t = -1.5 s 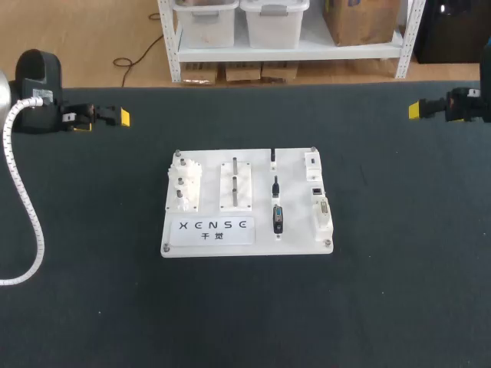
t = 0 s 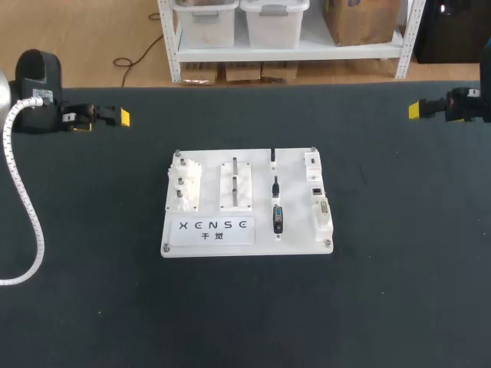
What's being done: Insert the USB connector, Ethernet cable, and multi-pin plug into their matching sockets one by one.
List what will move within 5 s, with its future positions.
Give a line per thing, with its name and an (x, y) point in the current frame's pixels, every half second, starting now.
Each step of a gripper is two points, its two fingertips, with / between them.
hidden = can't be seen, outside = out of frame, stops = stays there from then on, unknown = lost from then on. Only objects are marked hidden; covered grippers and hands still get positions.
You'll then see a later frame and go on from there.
robot's right gripper: (412, 114)/(445, 117) (412, 114)/(445, 117) (404, 109)/(438, 110) (321, 110)/(363, 110) (270, 136)/(315, 132) (265, 138)/(310, 133) (264, 139)/(309, 136) (262, 149)/(307, 148) (270, 151)/(294, 152) (269, 152)/(285, 152) (273, 154)/(281, 154)

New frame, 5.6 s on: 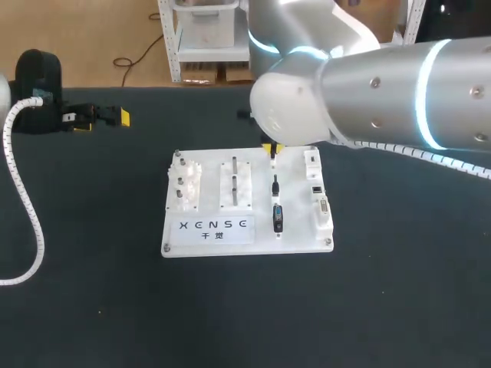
small black USB connector: (273, 153) (273, 156) (273, 156) (273, 156) (273, 156) (273, 156) (274, 151) (277, 143) (302, 144) (313, 151) (315, 154)
robot's right gripper: (273, 150)/(277, 150) (296, 136)/(297, 136) (280, 143)/(298, 143) (260, 151)/(303, 148) (272, 154)/(287, 152) (273, 154)/(279, 154) (274, 153)/(278, 152) (275, 144)/(279, 143) (304, 142)/(308, 142) (314, 151)/(318, 150) (316, 153)/(320, 153)

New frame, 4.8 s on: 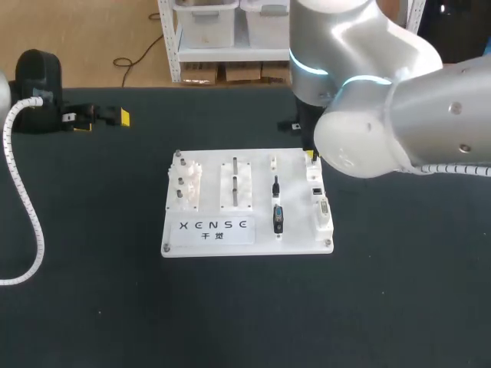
black Ethernet plug: (275, 187) (275, 187) (275, 187) (275, 187) (275, 187) (277, 187) (276, 187) (275, 187) (275, 184) (275, 179) (280, 175)
robot's right gripper: (315, 154)/(319, 154) (316, 152)/(320, 151) (313, 152)/(317, 152) (312, 152)/(316, 152) (315, 157)/(319, 156) (318, 160)/(322, 159) (290, 147)/(319, 143) (265, 174)/(311, 168) (267, 188)/(291, 185) (273, 189)/(283, 188) (274, 172)/(281, 171)

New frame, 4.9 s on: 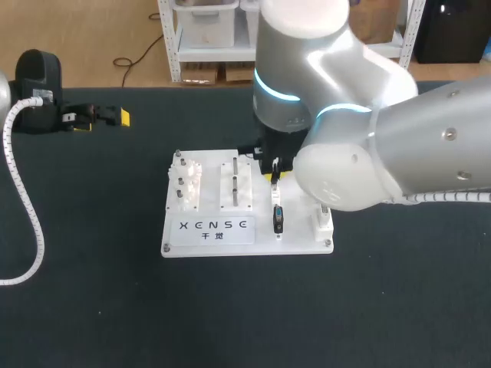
black Ethernet plug: (275, 176) (299, 175) (319, 175) (318, 179) (319, 178) (319, 181) (321, 184) (318, 184) hidden hidden hidden
robot's right gripper: (273, 177)/(280, 176) (306, 167)/(312, 167) (318, 177)/(324, 177) (317, 181)/(323, 180) (318, 180)/(324, 179) (317, 183)/(324, 182) (320, 186)/(326, 185) (316, 186)/(323, 185) (281, 167)/(318, 161) (258, 210)/(306, 203) (252, 211)/(299, 205)

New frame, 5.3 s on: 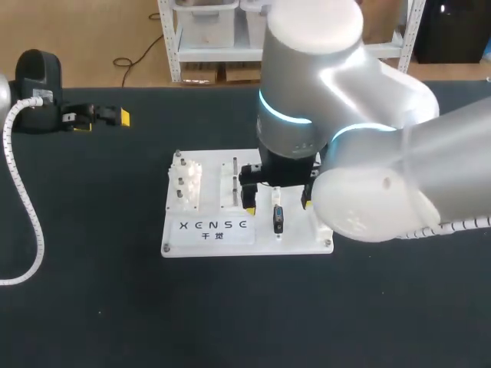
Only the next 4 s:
black multi-pin plug with blue insert: (278, 219) (278, 219) (279, 219) (298, 210) (316, 200) (326, 196) (325, 200) stops
robot's right gripper: (256, 212)/(304, 206) (263, 215)/(297, 212) (278, 219)/(287, 218) (276, 205)/(285, 204) (309, 189)/(318, 188) (325, 195)/(334, 194) (323, 198)/(332, 197) (322, 198)/(331, 197) (324, 202)/(333, 201)

